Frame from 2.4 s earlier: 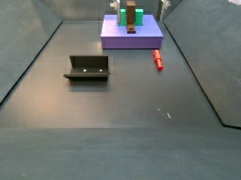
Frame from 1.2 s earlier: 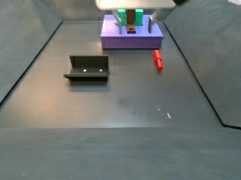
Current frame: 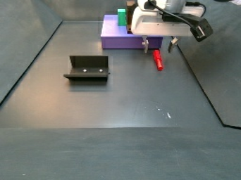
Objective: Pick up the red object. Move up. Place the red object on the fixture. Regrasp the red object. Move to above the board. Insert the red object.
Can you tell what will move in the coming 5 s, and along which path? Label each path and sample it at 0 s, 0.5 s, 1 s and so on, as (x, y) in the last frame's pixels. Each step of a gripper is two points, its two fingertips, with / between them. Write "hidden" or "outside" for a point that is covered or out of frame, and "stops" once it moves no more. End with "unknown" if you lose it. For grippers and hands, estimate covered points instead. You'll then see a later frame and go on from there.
red peg: (158, 60) (158, 60) (158, 60) (162, 61) (164, 62) (163, 60) (164, 61) (162, 57) (159, 52) (156, 47) (143, 48)
gripper: (145, 51)/(167, 51) (147, 53)/(169, 54) (149, 55)/(170, 56) (152, 55)/(166, 56) (155, 56)/(165, 56) (155, 54)/(165, 55) (156, 55)/(166, 56) (158, 44)/(169, 44) (158, 43)/(169, 44) (147, 41)/(158, 43) (134, 42)/(146, 44)

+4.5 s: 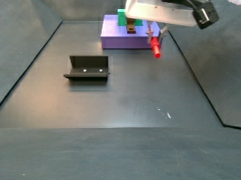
red peg: (156, 47) (143, 48) (128, 48) (114, 47) (103, 44) (92, 39) (82, 35) (81, 42) (84, 52) (85, 57) (85, 58)
gripper: (147, 41)/(158, 43) (134, 42)/(146, 44) (119, 42)/(131, 44) (105, 40)/(118, 43) (97, 38)/(110, 41) (86, 29)/(99, 31) (75, 24)/(89, 26) (73, 29)/(86, 30) (77, 37)/(90, 39) (80, 45)/(92, 46) (71, 43)/(98, 45)

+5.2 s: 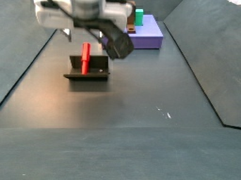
gripper: (69, 39)/(97, 42) (67, 35)/(96, 40) (58, 34)/(87, 39) (54, 30)/(85, 35) (58, 28)/(88, 30) (66, 35)/(95, 36) (67, 39)/(96, 40) (70, 43)/(97, 46) (73, 51)/(100, 54) (73, 51)/(100, 53) (78, 51)/(95, 53)

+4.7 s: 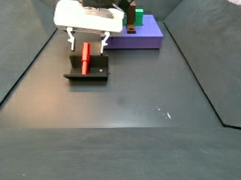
red peg: (85, 58) (87, 58) (87, 57) (87, 56) (84, 41) (80, 19) hidden hidden hidden hidden (128, 0)
gripper: (73, 51)/(100, 53) (81, 51)/(93, 53) (80, 50)/(92, 51) (79, 49)/(91, 51) (79, 43)/(92, 44) outside outside outside outside outside outside

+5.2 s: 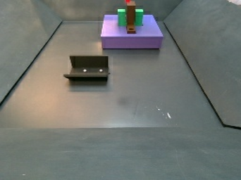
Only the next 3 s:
red peg: (128, 0) (128, 8) (130, 14) (132, 14) (133, 16) (133, 19) (132, 22)
gripper: outside outside (124, 6)/(134, 7) (124, 7)/(134, 7) (127, 8)/(138, 9) (126, 14)/(136, 14) (126, 17)/(135, 18)

